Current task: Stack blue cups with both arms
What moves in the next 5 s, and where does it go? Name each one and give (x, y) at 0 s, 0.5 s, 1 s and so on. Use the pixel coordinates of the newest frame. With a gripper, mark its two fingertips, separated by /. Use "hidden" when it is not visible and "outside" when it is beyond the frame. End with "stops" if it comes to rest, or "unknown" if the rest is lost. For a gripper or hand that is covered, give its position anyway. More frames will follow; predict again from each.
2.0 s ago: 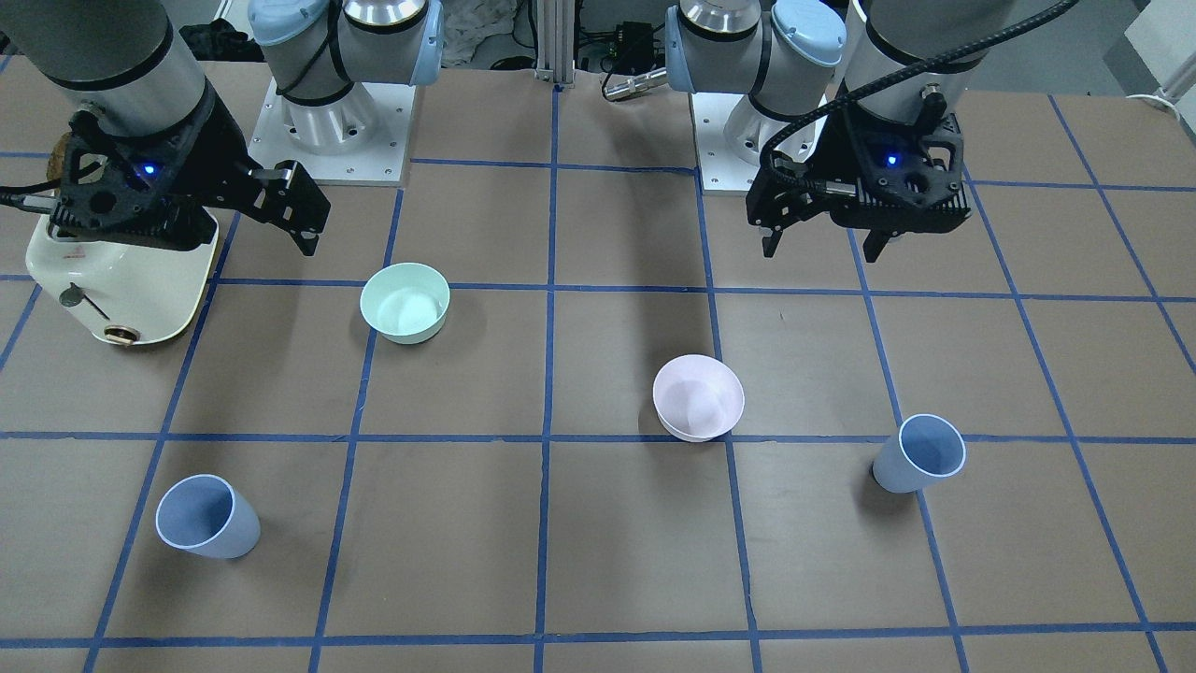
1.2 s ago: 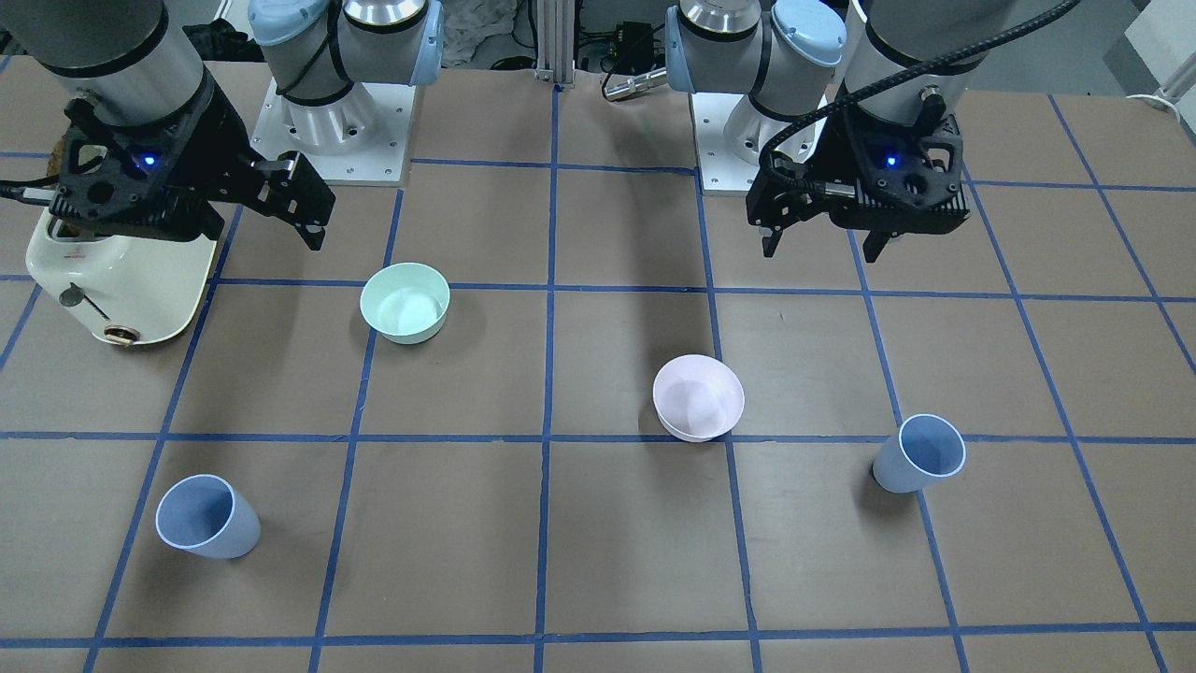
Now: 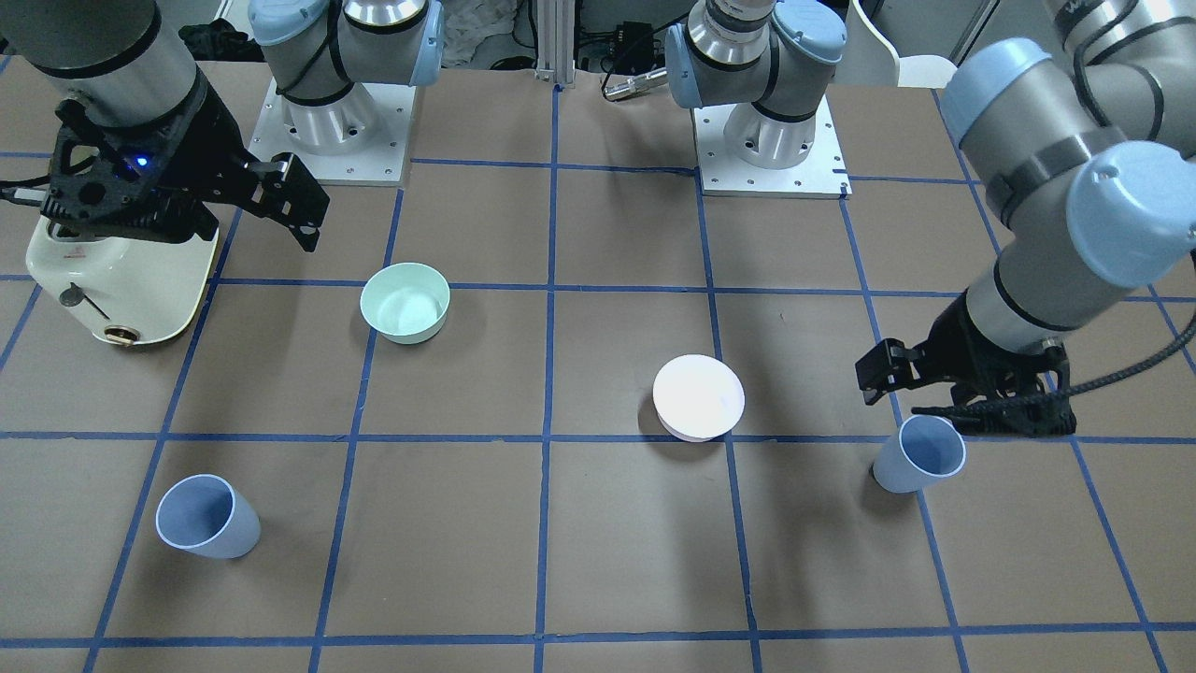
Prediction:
blue cup: (918, 454) (918, 454) (917, 456) (901, 457) (764, 446) (627, 435) (557, 422) (554, 406) (551, 392) stops
blue cup: (207, 516) (207, 516) (207, 516) (207, 516) (207, 516) (207, 516) (203, 510) (195, 499) (207, 478) (303, 416) (400, 353)
robot's left gripper: (947, 395)/(867, 393) (939, 443)/(872, 444) (907, 450)/(873, 451) (888, 460)/(884, 460) (781, 493)/(778, 493) (584, 467)/(580, 467) (517, 390)/(514, 389) (522, 386)/(517, 385) (571, 386)/(509, 379) (707, 335)/(614, 329) (838, 300)/(745, 296)
robot's right gripper: (311, 245)/(219, 235) (307, 282)/(214, 275) (239, 351)/(143, 345) (149, 489)/(51, 491) (176, 525)/(89, 527) (203, 519)/(122, 521) (201, 522)/(147, 523) (171, 520)/(167, 520) (149, 482)/(145, 482) (162, 420)/(158, 420) (303, 351)/(299, 351)

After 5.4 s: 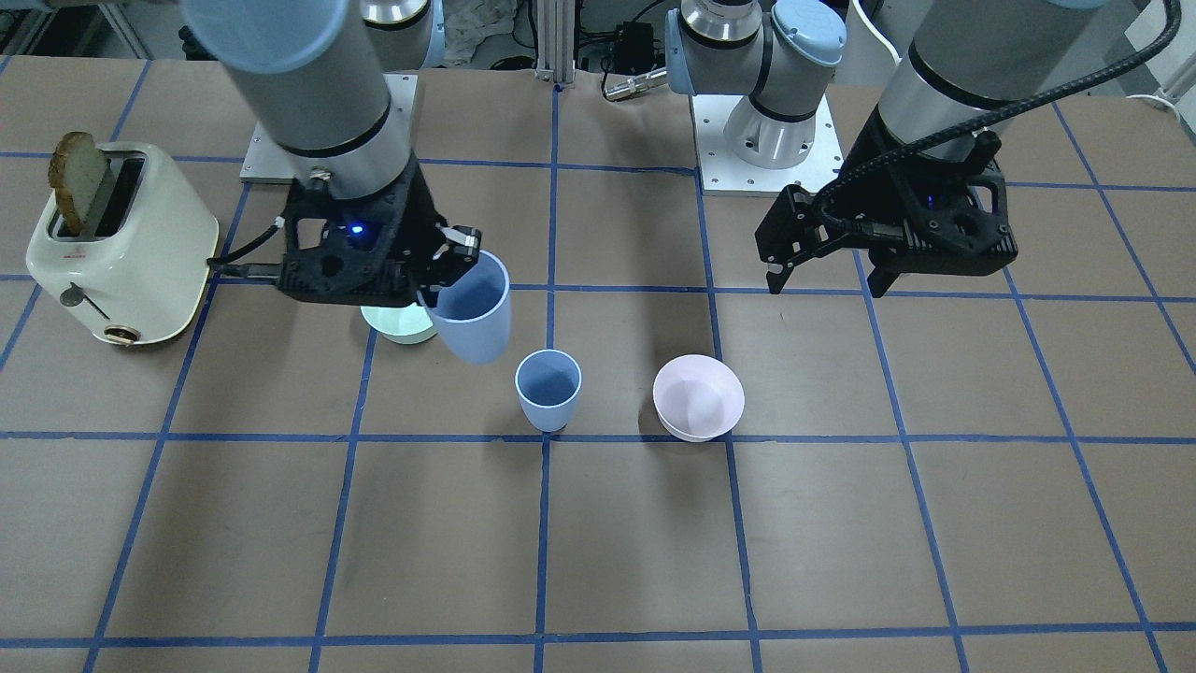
blue cup: (469, 308) (522, 336) (546, 350) (546, 355) (546, 359) (546, 364) stops
robot's right gripper: (428, 300)/(424, 299) (506, 313)/(502, 312) (512, 339)/(508, 338) (512, 337)/(508, 337) (513, 342)/(510, 341) (520, 348)/(502, 346) (529, 333)/(451, 325) (426, 303)/(337, 303) (317, 240)/(223, 241) (296, 225)/(202, 224) (294, 225)/(200, 223)

